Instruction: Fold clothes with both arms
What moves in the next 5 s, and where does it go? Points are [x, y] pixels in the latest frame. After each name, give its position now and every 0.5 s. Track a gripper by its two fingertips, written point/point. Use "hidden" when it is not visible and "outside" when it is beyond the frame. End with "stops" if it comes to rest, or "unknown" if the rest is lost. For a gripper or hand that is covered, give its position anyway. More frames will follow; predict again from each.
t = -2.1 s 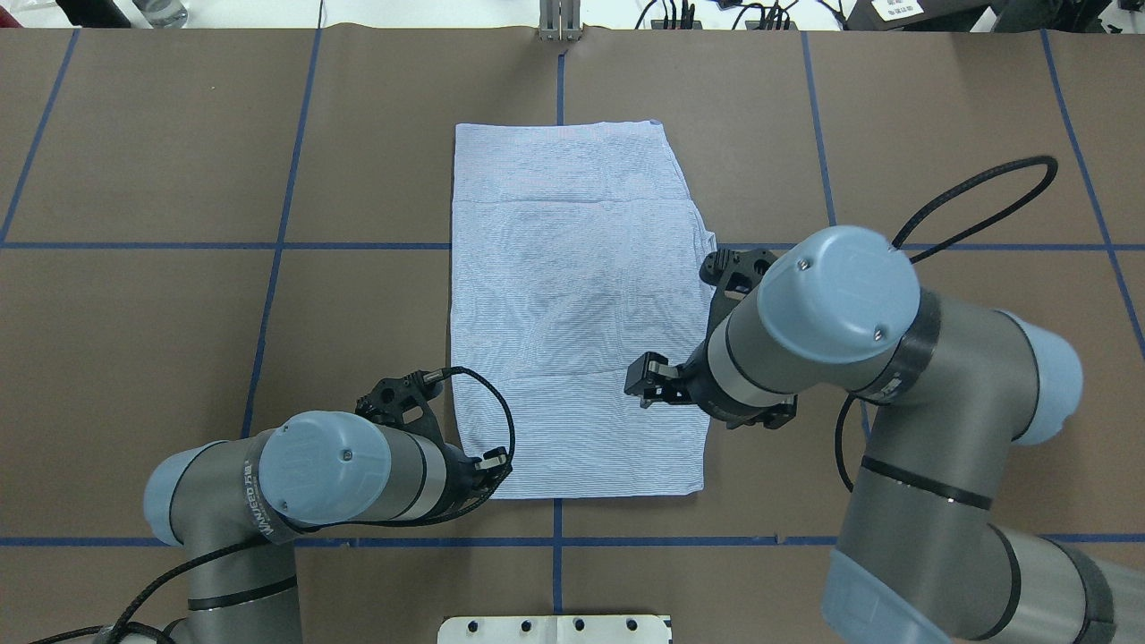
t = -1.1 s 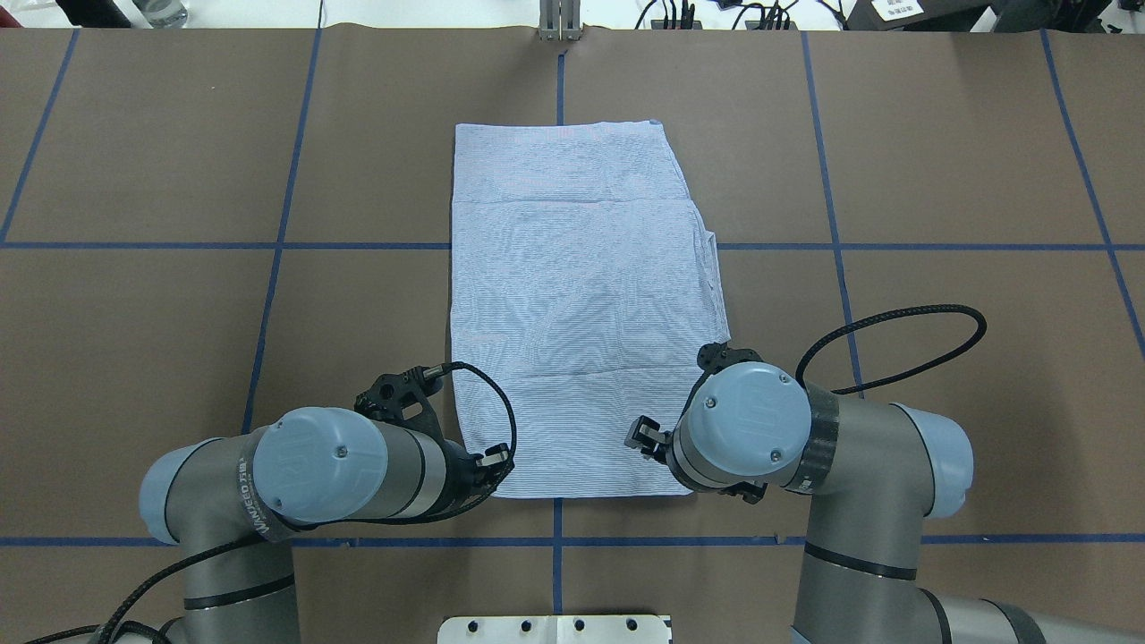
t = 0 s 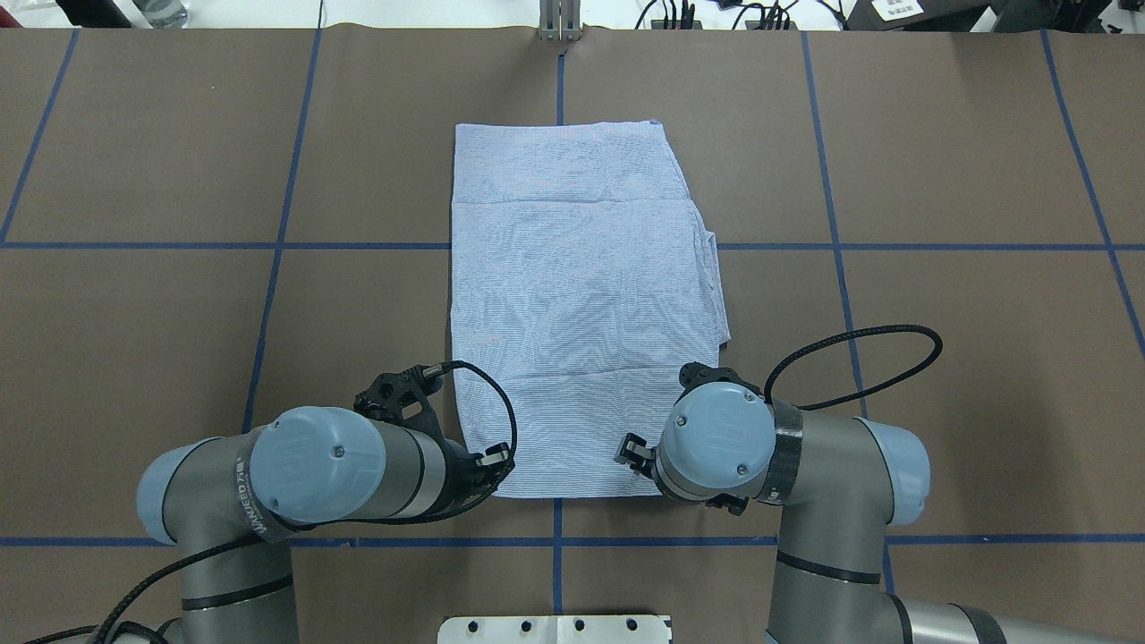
light blue striped shirt: [580, 315] [580, 315] [580, 315] [580, 315] [580, 315] [580, 316] [581, 330] [580, 368] [573, 432] [565, 434] [564, 404]
robot's left gripper: [489, 481]/[490, 481] [489, 481]/[490, 481] [488, 481]/[489, 481] [487, 480]/[488, 480] [487, 479]/[488, 478] [487, 476]/[489, 476] [485, 481]/[486, 480] [475, 518]/[477, 518] [463, 595]/[464, 594] [447, 590]/[449, 590] [441, 507]/[443, 506]
robot's right gripper: [639, 471]/[704, 499] [641, 476]/[706, 503] [646, 478]/[697, 499] [653, 480]/[685, 494] [663, 482]/[675, 487] [665, 478]/[669, 479] [659, 488]/[662, 489] [673, 527]/[676, 529] [666, 584]/[670, 586] [677, 542]/[681, 545] [668, 443]/[672, 445]

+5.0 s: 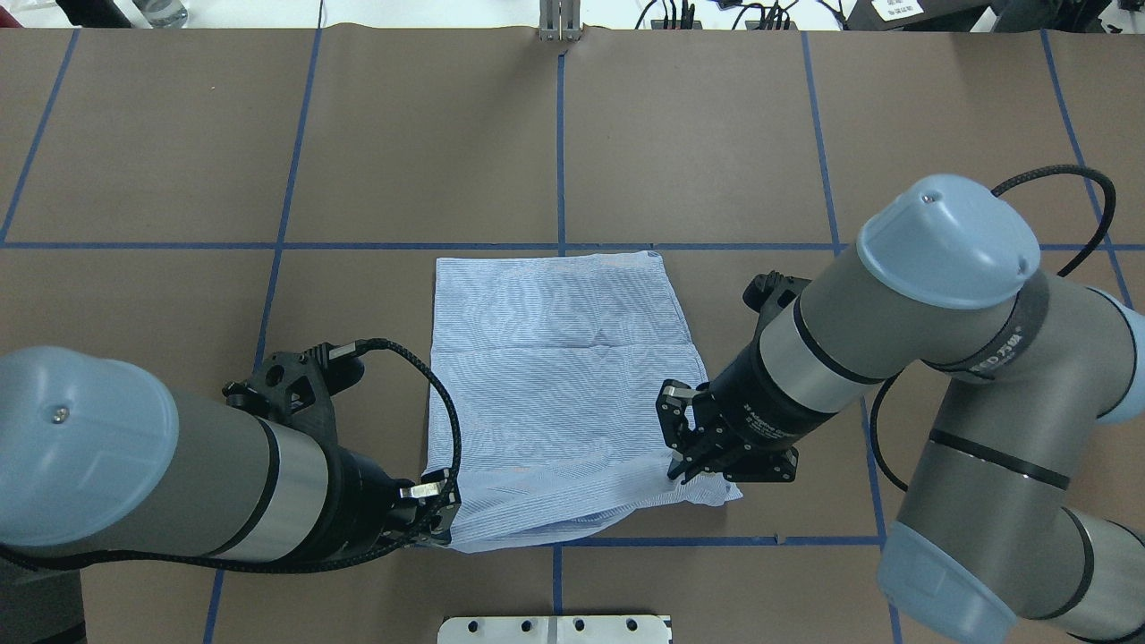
light blue striped shirt: [564, 404] [569, 377] [568, 372] [567, 365] [567, 356] [567, 351] stops
robot's left gripper: [441, 508]/[443, 508] [439, 420]/[440, 419] [442, 345]/[443, 344] [449, 299]/[450, 299] [454, 282]/[456, 281] [454, 280]/[455, 280] [447, 280]/[473, 268] [392, 250]/[454, 217] [300, 215]/[369, 194] [127, 175]/[201, 175] outside
robot's right gripper: [668, 444]/[672, 446] [656, 371]/[659, 372] [646, 333]/[649, 334] [633, 296]/[637, 297] [629, 266]/[632, 268] [627, 260]/[629, 261] [600, 244]/[637, 264] [586, 228]/[648, 260] [668, 182]/[733, 204] [860, 171]/[930, 166] [1093, 213]/outside

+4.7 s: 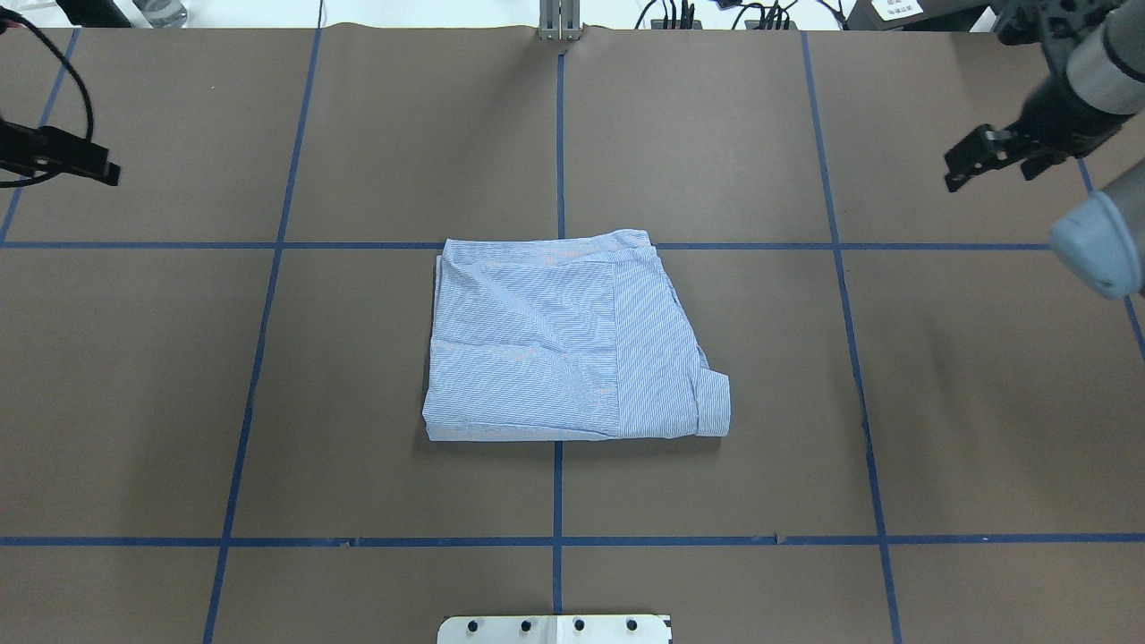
robot's left gripper: [40, 168]/[117, 177] outside outside outside outside outside outside outside outside stops
robot's right gripper: [947, 184]/[1018, 173] outside outside outside outside outside outside outside outside outside outside

